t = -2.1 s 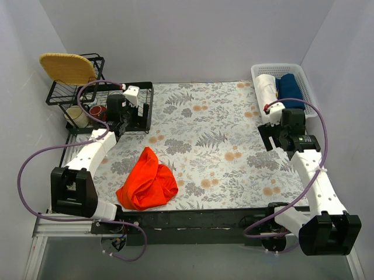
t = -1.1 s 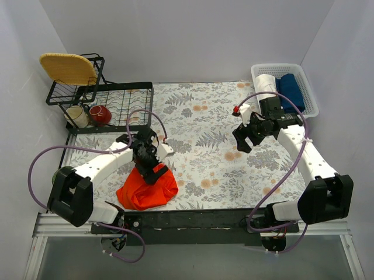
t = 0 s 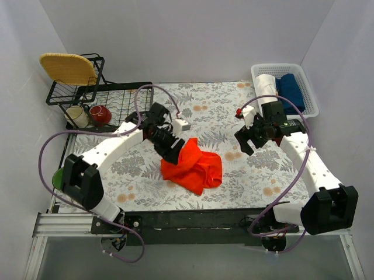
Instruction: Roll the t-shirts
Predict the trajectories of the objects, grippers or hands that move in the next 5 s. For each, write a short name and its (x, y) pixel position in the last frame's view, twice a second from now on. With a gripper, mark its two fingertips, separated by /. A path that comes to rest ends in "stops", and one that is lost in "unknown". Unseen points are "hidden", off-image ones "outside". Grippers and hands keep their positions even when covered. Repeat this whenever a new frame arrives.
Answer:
orange t-shirt: (193, 167) (193, 167) (193, 167) (198, 164) (197, 164) (193, 167) (190, 168) (190, 168) (190, 168) (191, 165) (193, 159)
robot's left gripper: (170, 156)/(177, 163) (150, 142)/(163, 147) (150, 137)/(164, 141) (180, 125)/(190, 125) (190, 138)/(191, 138) (156, 140)/(157, 140) (149, 145)/(157, 149) (152, 138)/(161, 142) (152, 138)/(161, 141) (151, 137)/(160, 141) (151, 132)/(160, 134)
robot's right gripper: (242, 149)/(254, 137) (218, 155)/(226, 146) (217, 160)/(217, 160) (223, 148)/(223, 148) (228, 145)/(228, 145) (250, 134)/(250, 134) (260, 162)/(267, 157) (259, 167)/(264, 165) (258, 167)/(262, 166) (257, 146)/(257, 146) (261, 136)/(261, 136)

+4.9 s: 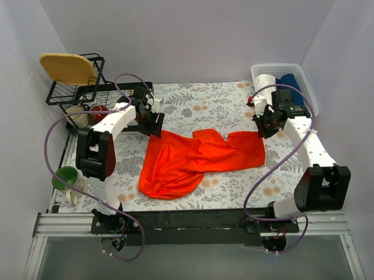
orange t-shirt: (193, 159) (194, 159) (196, 160) (196, 160) (196, 159) (202, 132) (194, 106) (198, 94) (201, 98) (202, 88) (201, 82)
robot's left gripper: (151, 135)/(161, 137) (154, 128)/(162, 129) (158, 130)/(166, 131) (158, 130)/(164, 131) (165, 128)/(166, 129) (155, 101)/(156, 102) (133, 74)/(134, 74) (94, 59)/(96, 59) (100, 49)/(102, 49) (107, 46)/(109, 46) (102, 43)/(104, 43)
robot's right gripper: (260, 135)/(260, 135) (269, 138)/(269, 138) (269, 141)/(269, 141) (268, 141)/(268, 141) (268, 142)/(268, 142) (283, 104)/(283, 104) (290, 68)/(290, 68) (319, 47)/(319, 47) (320, 35)/(320, 35) (315, 35)/(315, 35) (319, 37)/(319, 37)

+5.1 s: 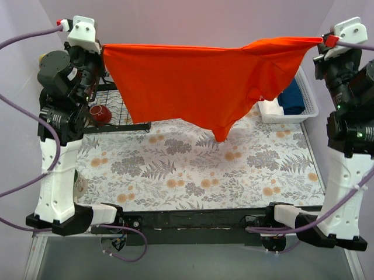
orange t-shirt: (200, 81) (202, 111) (203, 141) (202, 166) (203, 160) (205, 154) (205, 157) (205, 162) (204, 167) stops
robot's left gripper: (98, 44)/(100, 45) (59, 65)/(62, 65) (99, 80)/(101, 81) (146, 125)/(147, 125) (154, 100)/(155, 100) (156, 93)/(157, 94) (155, 103)/(156, 103) (154, 106)/(154, 107) (149, 121)/(150, 121) (148, 127)/(149, 128) (147, 129)/(149, 131)
robot's right gripper: (323, 41)/(323, 41) (354, 71)/(354, 71) (316, 76)/(316, 76) (263, 123)/(263, 123) (265, 103)/(265, 103) (268, 104)/(268, 104) (272, 116)/(272, 116) (271, 137)/(271, 137) (265, 156)/(265, 156) (262, 164)/(262, 164) (261, 168)/(262, 167)

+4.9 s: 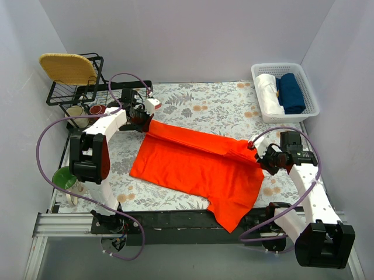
orange t-shirt: (204, 168) (204, 169) (204, 169) (204, 169) (210, 160) (211, 157) stops
robot's left gripper: (147, 130)/(148, 131) (156, 120)/(159, 123) (167, 154)/(168, 155) (164, 158)/(165, 159) (163, 157)/(164, 158) (165, 125)/(166, 125) (162, 132)/(163, 132) (165, 127)/(166, 128) (162, 126)/(173, 133) (163, 140)/(173, 147) (157, 145)/(167, 151)
robot's right gripper: (261, 167)/(262, 166) (260, 151)/(262, 149) (261, 145)/(261, 145) (260, 144)/(260, 144) (259, 130)/(259, 130) (261, 127)/(261, 127) (263, 126)/(263, 126) (260, 126)/(262, 122) (253, 153)/(256, 142) (253, 198)/(248, 189) (249, 210)/(243, 203)

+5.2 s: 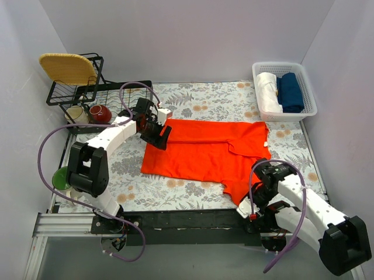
robot's left gripper: (156, 143)/(166, 149) (158, 140)/(168, 145) (156, 140)/(166, 144) (157, 137)/(166, 141) stops
robot's right gripper: (249, 212)/(243, 207) (247, 215)/(242, 211) (247, 209)/(242, 205) (246, 208)/(243, 206) (249, 214)/(244, 210) (249, 213)/(244, 210) (247, 212)/(244, 210) (247, 212)/(244, 208) (244, 199)/(242, 195) stops

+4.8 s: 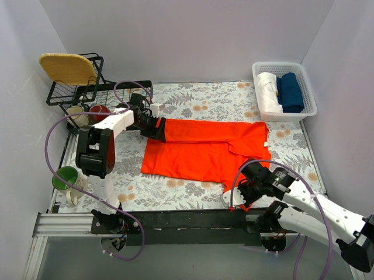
robot's left gripper: (156, 139)/(165, 141) (157, 138)/(166, 141) (156, 142)/(166, 144) (156, 142)/(165, 144) (156, 142)/(165, 144) (154, 141)/(163, 142) (143, 140)/(154, 143) (133, 168)/(143, 170) (139, 170)/(146, 171) (143, 174)/(144, 174) (141, 173)/(141, 173)
robot's right gripper: (242, 194)/(242, 194) (249, 207)/(245, 202) (249, 210)/(243, 205) (250, 211)/(244, 205) (249, 210)/(245, 205) (243, 201)/(243, 201) (240, 190)/(240, 190) (249, 191)/(249, 191) (253, 191)/(253, 191) (255, 191)/(255, 191) (263, 192)/(263, 192)

